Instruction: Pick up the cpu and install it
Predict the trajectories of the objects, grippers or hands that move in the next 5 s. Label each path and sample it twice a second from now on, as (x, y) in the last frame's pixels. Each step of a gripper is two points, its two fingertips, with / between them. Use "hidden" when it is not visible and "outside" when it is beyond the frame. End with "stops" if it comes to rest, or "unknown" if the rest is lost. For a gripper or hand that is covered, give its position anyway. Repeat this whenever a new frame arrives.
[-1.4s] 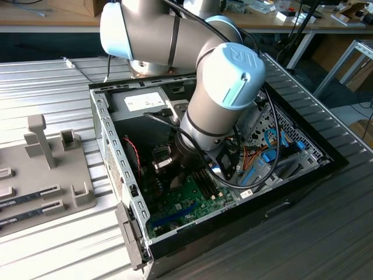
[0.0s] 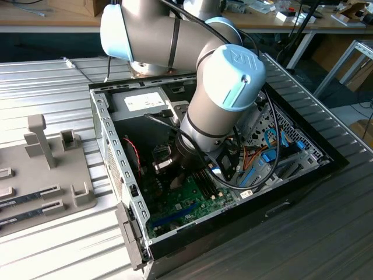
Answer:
gripper: (179, 180)/(167, 183) (179, 180)/(167, 183) (182, 179)/(164, 184) (182, 179)/(164, 184) (183, 175)/(165, 181) (181, 176)/(169, 179) (184, 175)/(184, 175) (188, 171)/(187, 171) (188, 166)/(188, 166) stops

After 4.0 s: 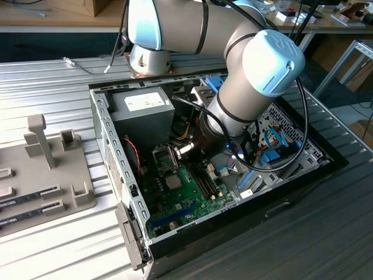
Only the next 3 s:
gripper: (188, 166)/(188, 166) (188, 166)/(188, 166) (188, 166)/(188, 166) (186, 162)/(186, 162) (182, 151)/(182, 151) (179, 145)/(179, 145) (177, 143)/(177, 143)

